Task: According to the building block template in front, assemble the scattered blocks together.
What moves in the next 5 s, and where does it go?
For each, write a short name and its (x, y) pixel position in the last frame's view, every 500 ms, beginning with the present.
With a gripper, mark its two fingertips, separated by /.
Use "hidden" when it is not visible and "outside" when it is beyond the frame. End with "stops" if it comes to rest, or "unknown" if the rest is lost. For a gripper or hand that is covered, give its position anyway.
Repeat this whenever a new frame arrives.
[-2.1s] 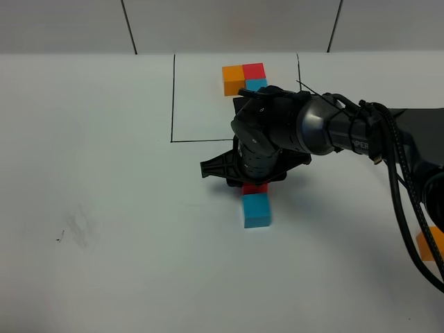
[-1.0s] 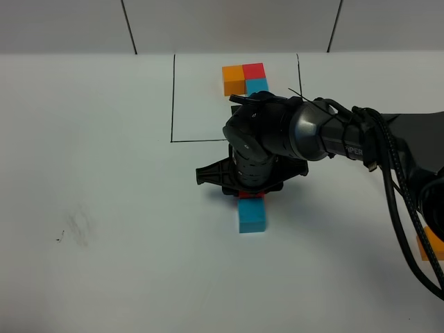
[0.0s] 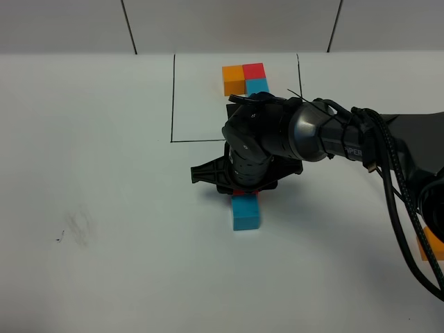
black robot gripper: (230, 191)/(259, 188) (227, 193)/(264, 187) (222, 196)/(272, 186) (215, 195)/(284, 174) (243, 164)/(317, 138) (301, 163)/(380, 140) (377, 204)/(443, 195) (411, 238)/(443, 232) (414, 245)/(443, 241) (418, 250)/(443, 247) (421, 247)/(443, 237)

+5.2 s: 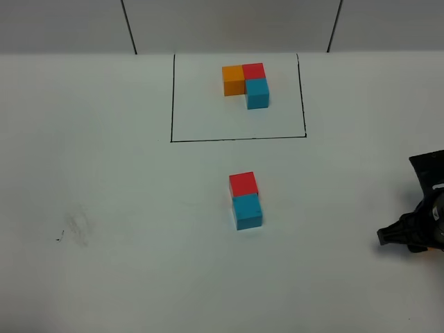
orange cube: (435, 234) (407, 233) (400, 233) (376, 185) (321, 146) (245, 145) (200, 177) (195, 203) (198, 205) (203, 199) (209, 196)
black robot gripper: (422, 246)/(443, 234) (402, 246)/(420, 223) (400, 250)/(407, 221) (376, 202)/(382, 171) (324, 164)/(327, 132) (250, 162)/(248, 130) (207, 192)/(200, 162) (202, 216)/(194, 189) (204, 217)/(196, 191) (209, 212)/(201, 185) (215, 209)/(207, 182)

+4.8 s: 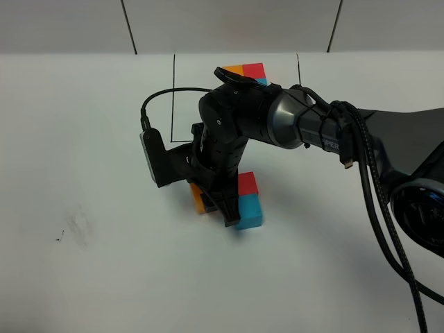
red cube: (243, 189) (244, 189) (246, 189) (247, 189) (248, 188) (251, 187) (253, 185) (256, 183) stops
blue cube: (248, 212) (248, 212) (251, 212) (254, 211) (255, 211) (259, 208) (264, 206) (268, 204) stops
orange cube: (206, 196) (212, 196) (217, 196) (219, 198) (220, 198) (224, 197) (227, 196) (231, 194) stops
black robot gripper: (212, 209)/(204, 182) (218, 209)/(211, 182) (223, 210)/(216, 182) (224, 212)/(218, 184) (226, 213)/(218, 184) (230, 212)/(221, 184) (235, 210)/(224, 183) (239, 208)/(226, 182) (242, 211)/(225, 178) (249, 219)/(224, 169) (247, 206)/(225, 154)

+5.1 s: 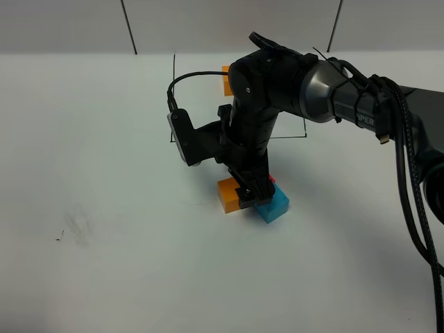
black robot gripper: (246, 203)/(225, 151) (248, 201)/(227, 149) (248, 183)/(237, 141) (261, 154)/(258, 133) (289, 128)/(294, 119) (334, 126)/(340, 120) (396, 148)/(403, 143) (434, 173)/(441, 169) outside outside outside

